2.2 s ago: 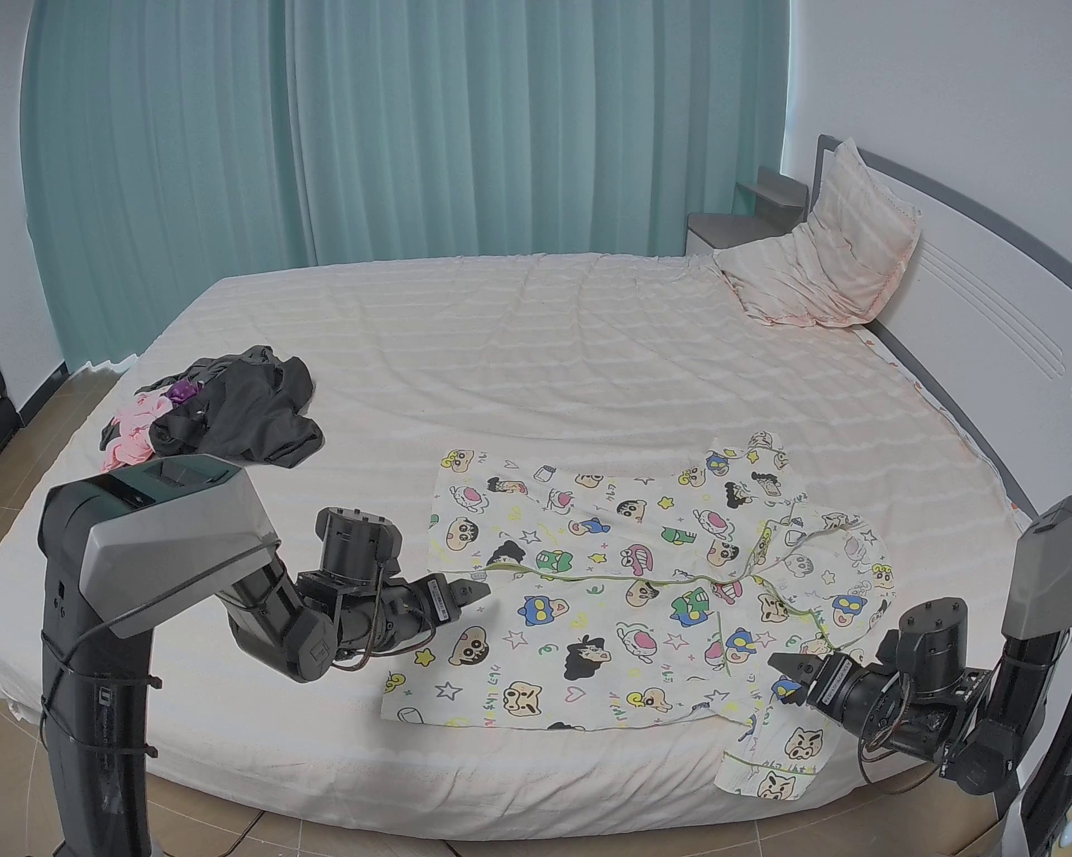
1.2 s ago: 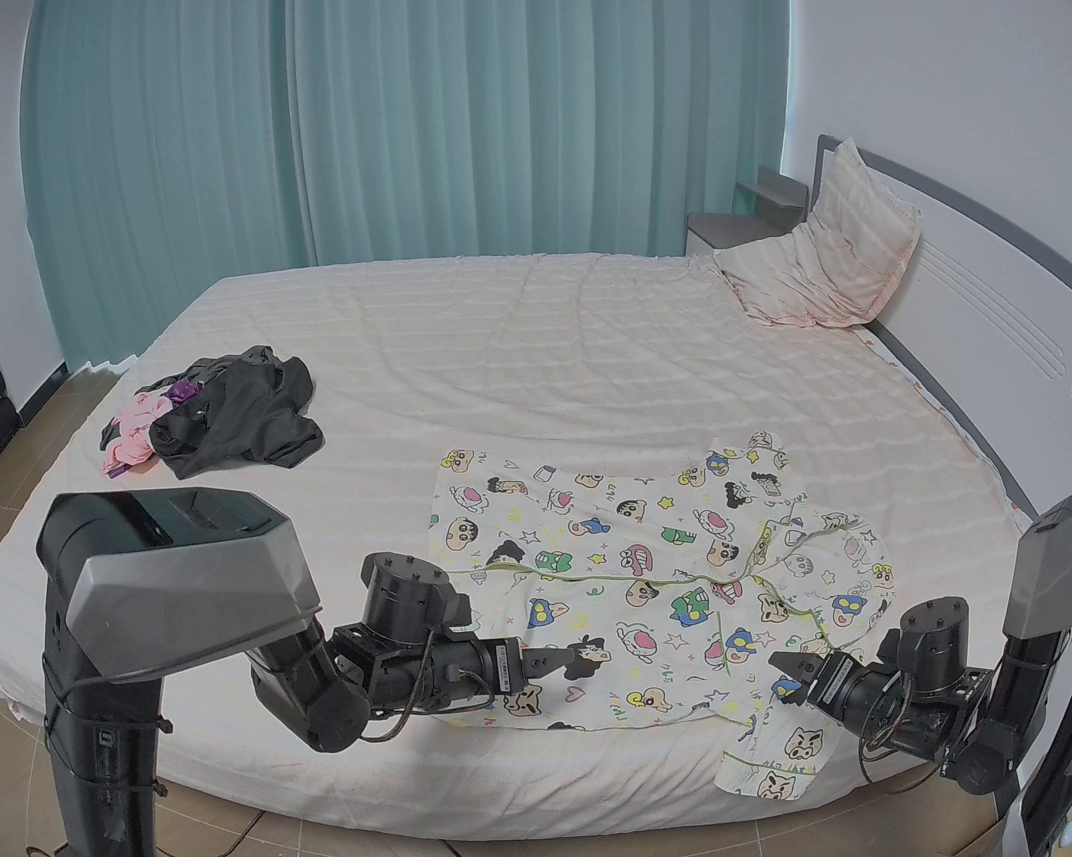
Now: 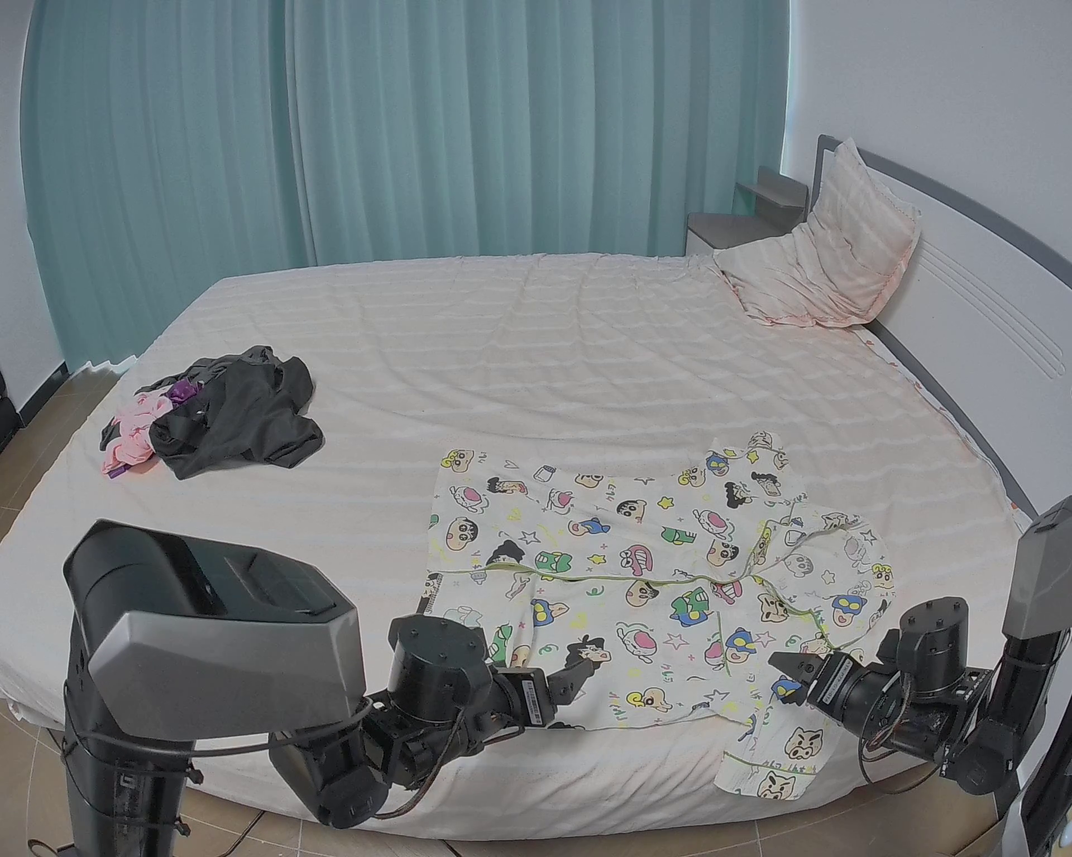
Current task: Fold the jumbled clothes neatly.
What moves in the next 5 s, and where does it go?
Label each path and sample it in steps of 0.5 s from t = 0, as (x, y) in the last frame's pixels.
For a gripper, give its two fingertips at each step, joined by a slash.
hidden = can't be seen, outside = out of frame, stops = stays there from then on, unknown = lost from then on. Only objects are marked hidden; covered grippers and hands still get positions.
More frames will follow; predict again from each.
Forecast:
robot's left gripper: (503, 662)/(584, 660) (530, 709)/(612, 717) (471, 629)/(546, 611) (398, 622)/(463, 592) (401, 637)/(467, 604) (394, 635)/(459, 600) (424, 654)/(494, 623) (466, 676)/(544, 653) (449, 672)/(530, 654) (411, 606)/(486, 567) (456, 610)/(519, 570)

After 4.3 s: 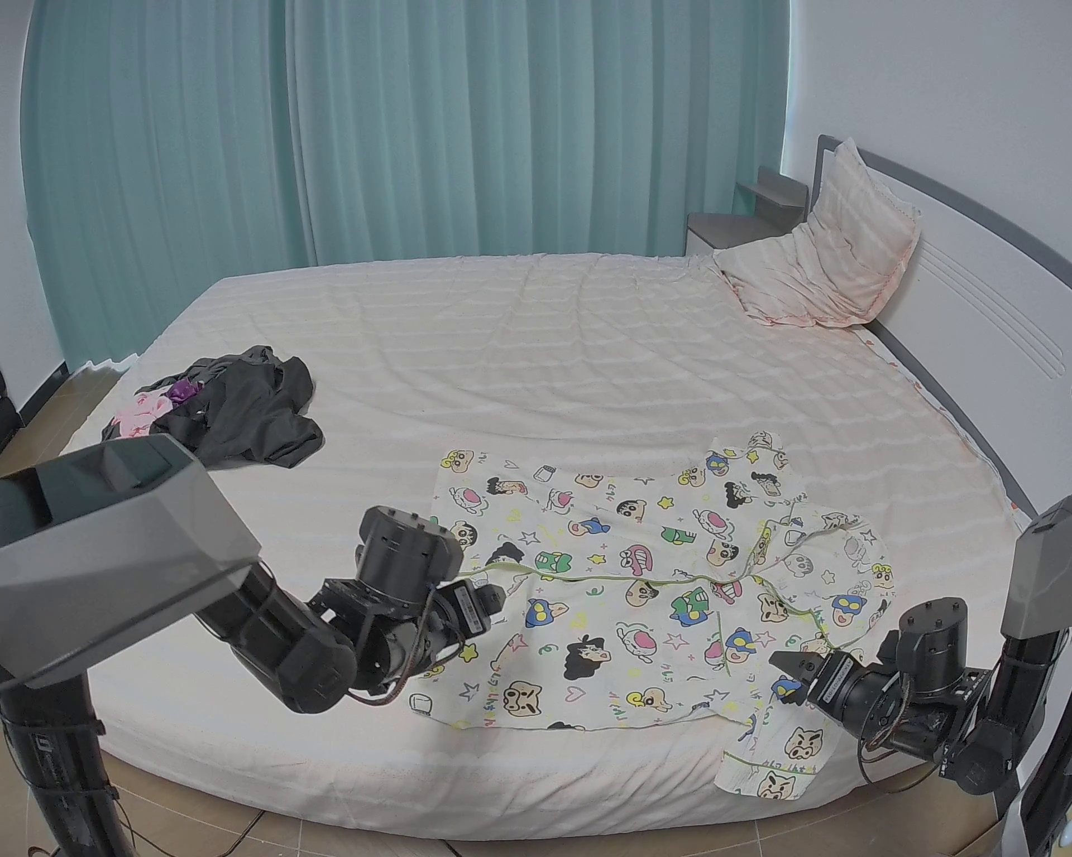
robot's left gripper: (418, 624)/(497, 595) (439, 606)/(507, 565) (476, 622)/(536, 588) (483, 624)/(545, 601) (516, 663)/(584, 648) (525, 675)/(594, 662) (528, 692)/(597, 680) (524, 676)/(593, 653) (523, 650)/(591, 621) (460, 617)/(521, 581) (488, 617)/(549, 584)

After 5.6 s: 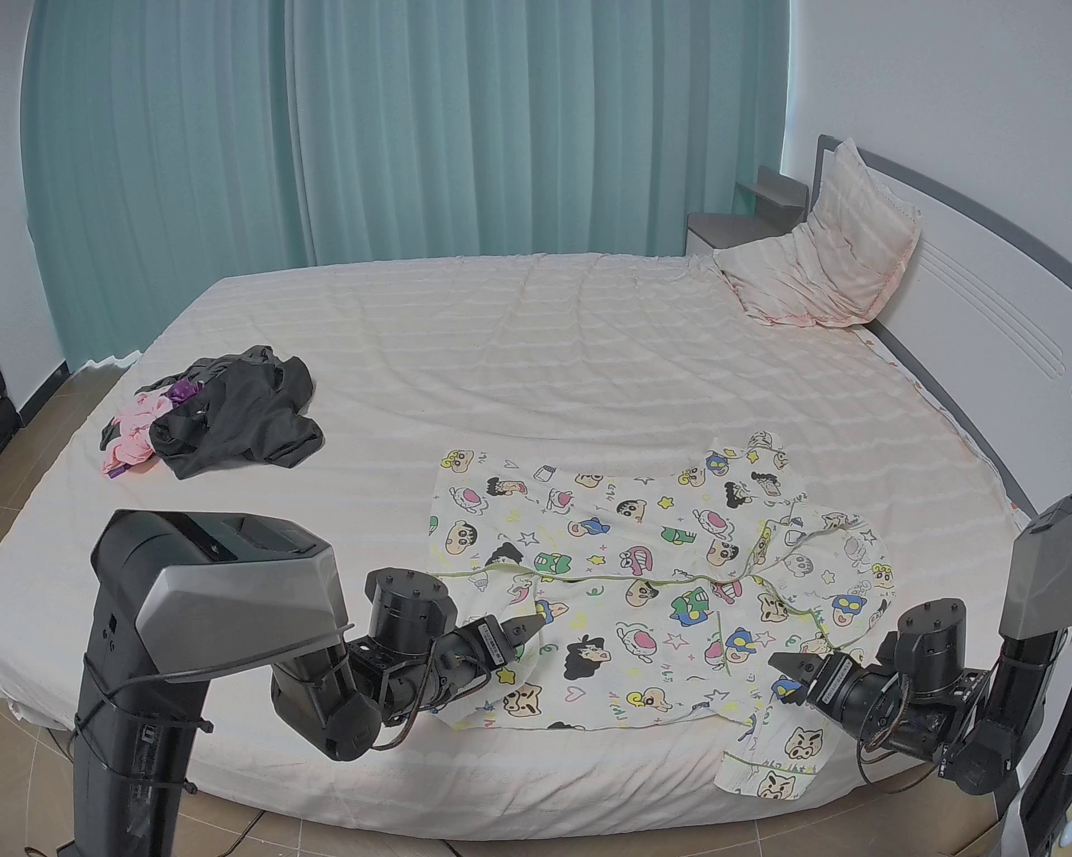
robot's left gripper: (477, 647)/(539, 619) (490, 627)/(493, 626) (492, 620)/(495, 619) (472, 643)/(535, 615) (507, 626)/(510, 625) (490, 592)/(493, 591) (450, 573)/(453, 573) (443, 567)/(448, 565) (410, 620)/(471, 589) (431, 621)/(486, 584) (435, 603)/(472, 578)

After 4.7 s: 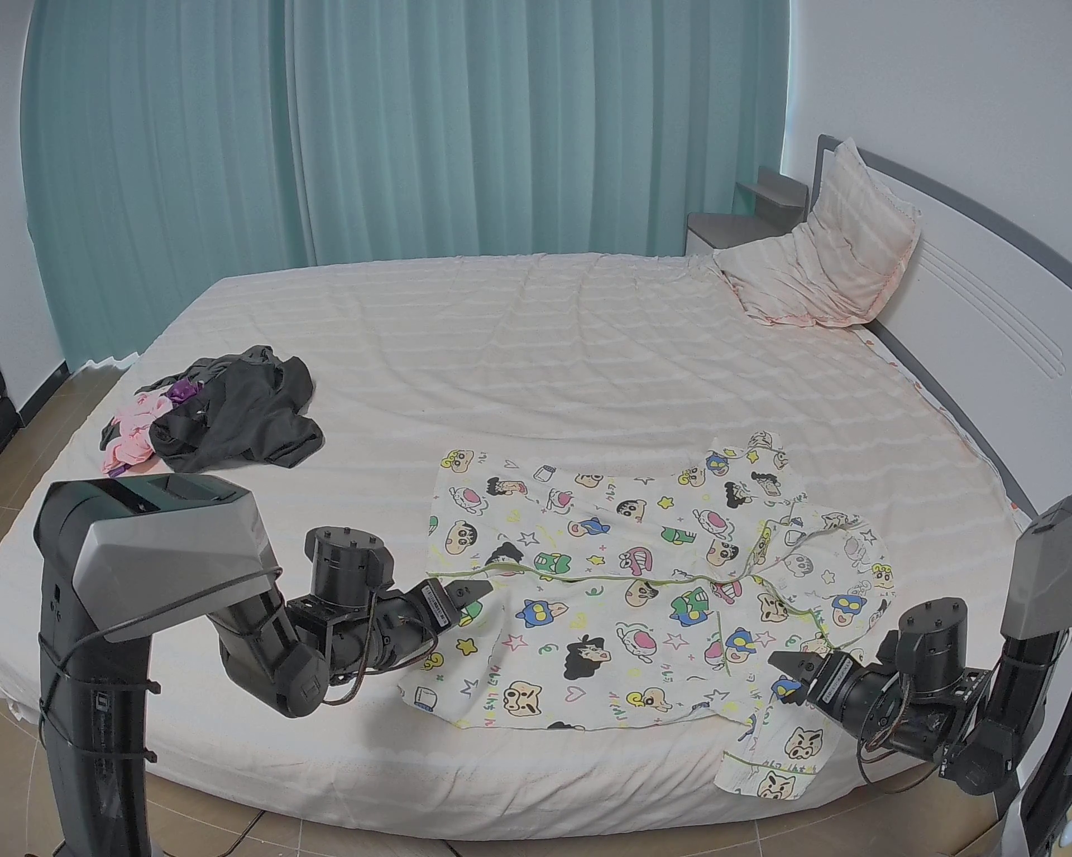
white cartoon-print pajama shirt: (648, 598) (647, 597) (646, 596) (644, 595) (643, 594) (643, 593) (641, 574) (639, 561) stops
robot's left gripper: (432, 623)/(487, 587) (445, 587)/(449, 584) (438, 549)/(441, 548) (410, 533)/(413, 532) (384, 554)/(439, 525) (369, 603)/(428, 565) (390, 698)/(451, 654) (397, 670)/(455, 621) (426, 652)/(466, 618) (406, 636)/(408, 633) (394, 618)/(396, 616)
robot's right gripper: (775, 658)/(822, 697) (775, 658)/(822, 697) (775, 658)/(822, 697) (775, 657)/(822, 697) (775, 658)/(823, 697) (778, 656)/(826, 696) (780, 657)/(827, 697) (780, 656)/(827, 697) (781, 656)/(828, 696) (808, 633)/(852, 674) (811, 626)/(857, 660)

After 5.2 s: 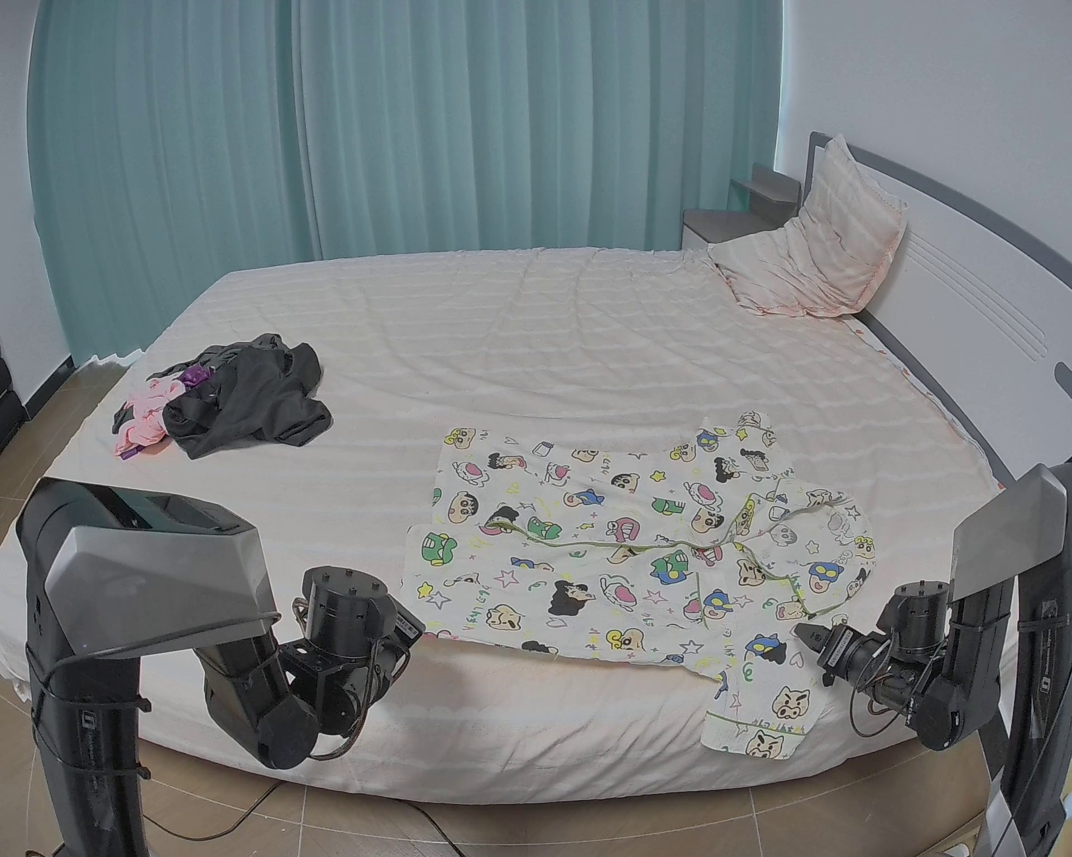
robot's left gripper: (394, 620)/(396, 618) (396, 623)/(398, 621) (398, 624)/(400, 622) (400, 623)/(403, 620) (402, 626)/(404, 623) (404, 627)/(406, 625) (406, 628)/(408, 626) (407, 629)/(409, 626) (403, 639)/(406, 637) (399, 649)/(402, 647) (389, 672)/(392, 671)
robot's right gripper: (800, 628)/(849, 656) (794, 633)/(810, 640) (822, 580)/(824, 582) (806, 566)/(838, 582) (847, 579)/(888, 605) (822, 640)/(866, 649) (783, 665)/(828, 667) (794, 674)/(803, 675) (822, 680)/(824, 681) (849, 676)/(851, 676) (858, 711)/(860, 711)

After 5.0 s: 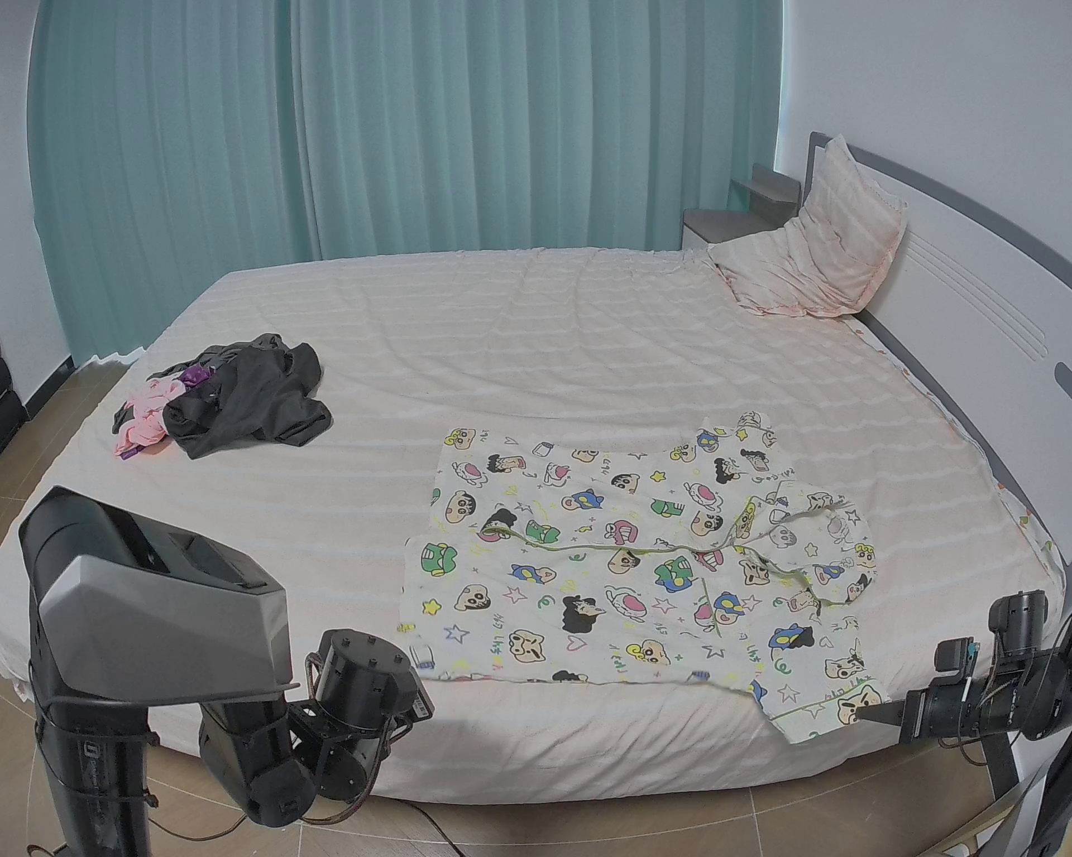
white cartoon-print pajama shirt: (645, 566) (647, 567) (647, 567) (647, 567) (647, 567) (646, 568) (641, 575) (638, 586) (635, 597) (634, 600) (640, 584)
robot's left gripper: (389, 672)/(392, 671) (391, 686)/(394, 685) (380, 677)/(451, 662) (392, 658)/(459, 647) (399, 663)/(465, 652) (425, 658)/(428, 657) (411, 675)/(414, 675) (406, 709)/(410, 709) (397, 742)/(401, 742) (402, 685)/(406, 684) (411, 640)/(415, 639)
robot's right gripper: (858, 711)/(860, 711) (864, 722)/(866, 721) (863, 722)/(865, 722) (861, 724)/(863, 723) (860, 723)/(862, 722) (859, 725)/(861, 724) (860, 745)/(862, 745) (864, 769)/(866, 767) (866, 786)/(868, 784) (874, 730)/(876, 729) (878, 651)/(879, 652)

